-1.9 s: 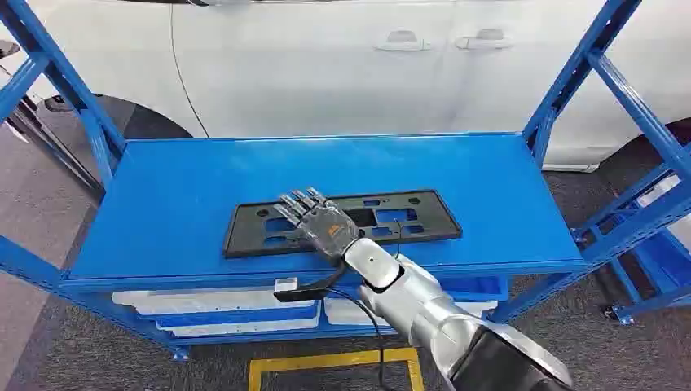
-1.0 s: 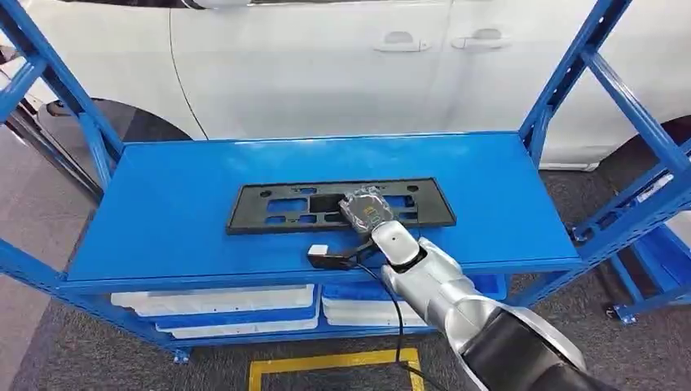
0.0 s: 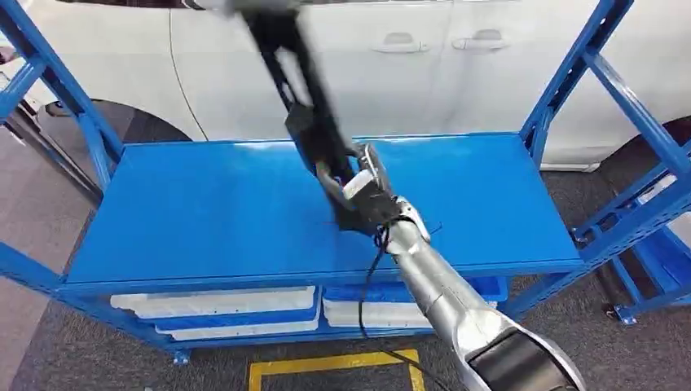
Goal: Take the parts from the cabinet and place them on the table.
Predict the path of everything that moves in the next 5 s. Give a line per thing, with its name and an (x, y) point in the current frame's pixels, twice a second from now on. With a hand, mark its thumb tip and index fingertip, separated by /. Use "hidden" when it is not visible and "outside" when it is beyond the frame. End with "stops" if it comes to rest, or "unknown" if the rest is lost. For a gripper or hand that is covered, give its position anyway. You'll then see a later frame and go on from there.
black license plate holder: (311, 117) (464, 86) (516, 272) (507, 249) (504, 241) (507, 255) (521, 251) (530, 242) (543, 246) (552, 249) (548, 258)
right robot hand: (320, 164)/(348, 150) (409, 165)/(443, 143) (426, 315)/(464, 270) (420, 314)/(425, 243) (417, 315)/(402, 235) (421, 319)/(402, 255) (437, 310)/(449, 238) (453, 298)/(476, 222) (471, 301)/(502, 227) (479, 304)/(517, 230) (471, 312)/(505, 238)

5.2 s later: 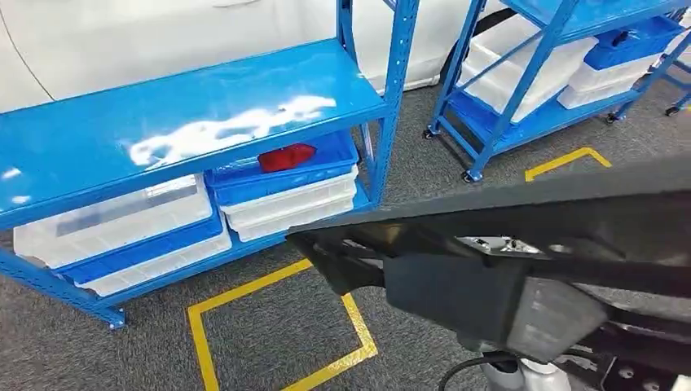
black license plate holder: (540, 266) (502, 200) (480, 192) (495, 207) (510, 229) (515, 240) (516, 243) (514, 239) (510, 232) (490, 196) (465, 152)
right robot hand: (460, 319)/(486, 245) (395, 310)/(432, 246) (383, 311)/(416, 244) (402, 320)/(437, 256) (417, 337)/(455, 274) (426, 342)/(461, 281) (434, 340)/(464, 281) (433, 336)/(464, 279) (431, 332)/(464, 276) (414, 299)/(448, 255) (392, 258)/(427, 229)

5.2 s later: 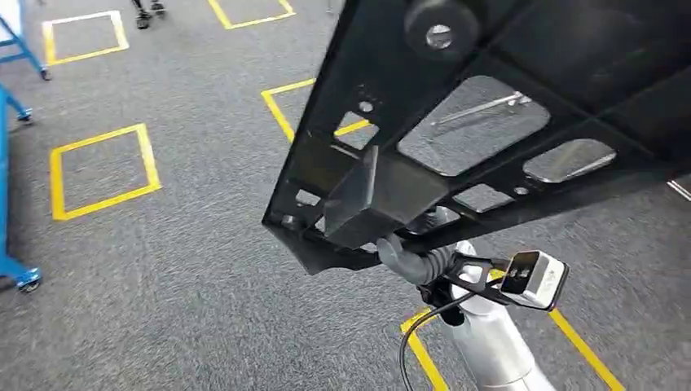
black license plate holder: (456, 135) (458, 147) (462, 154) (464, 154) (464, 150) (464, 147) (463, 145) (461, 143) (463, 145) (466, 146) (470, 146)
right robot hand: (383, 242)/(419, 219) (390, 250)/(426, 226) (396, 259)/(431, 235) (399, 260)/(434, 237) (399, 256)/(435, 233) (399, 252)/(436, 229) (398, 250)/(435, 227) (396, 250)/(434, 225) (398, 251)/(436, 227) (402, 253)/(439, 230) (405, 254)/(443, 230)

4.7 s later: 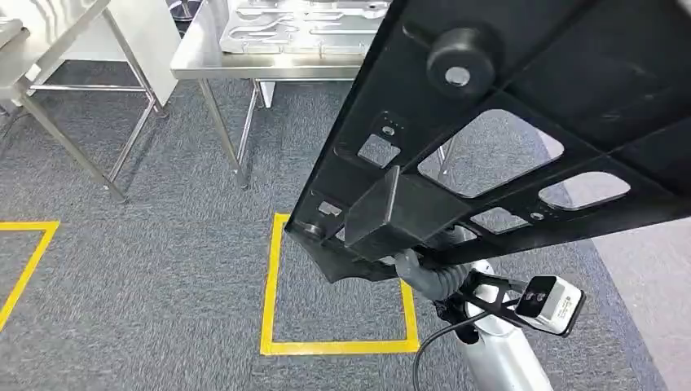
black license plate holder: (468, 146) (471, 147) (477, 148) (485, 150) (494, 153) (507, 157) (516, 159) (516, 160) stops
right robot hand: (403, 254)/(441, 230) (407, 255)/(444, 230) (412, 254)/(450, 230) (419, 253)/(456, 229) (426, 255)/(463, 230) (438, 260)/(475, 234) (445, 260)/(482, 235) (445, 262)/(482, 237) stops

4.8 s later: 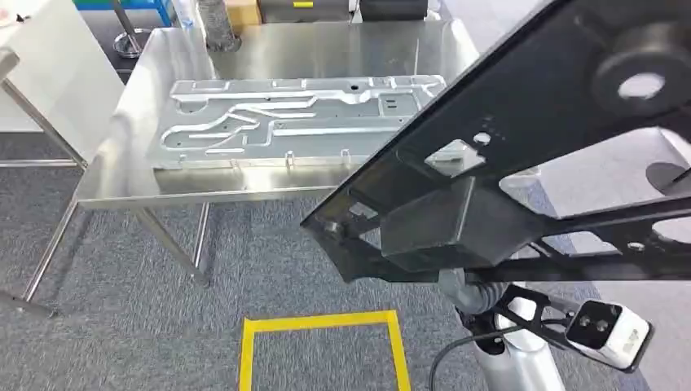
black license plate holder: (521, 165) (515, 161) (520, 157) (529, 70) (313, 32) (337, 96) (360, 159) (376, 183) (378, 186) (378, 187) (388, 189)
right robot hand: (450, 267)/(487, 242) (446, 262)/(483, 238) (449, 259)/(486, 233) (498, 112)/(534, 99) (373, 89)/(378, 42) (373, 134)/(370, 97) (373, 179)/(361, 152) (373, 197)/(360, 171) (373, 208)/(356, 164) (360, 210)/(359, 149) outside

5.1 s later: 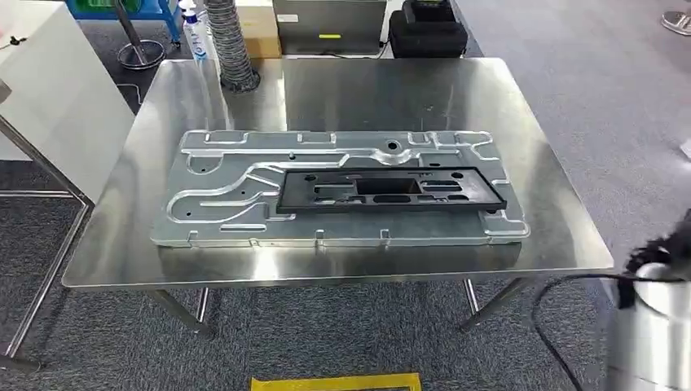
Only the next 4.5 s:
black license plate holder: (391, 190) (383, 178) (376, 165) (367, 140) (360, 117) (360, 101) (351, 83) (353, 63) (352, 49) (351, 42)
robot's right hand: outside outside outside (642, 370) outside outside outside outside outside outside

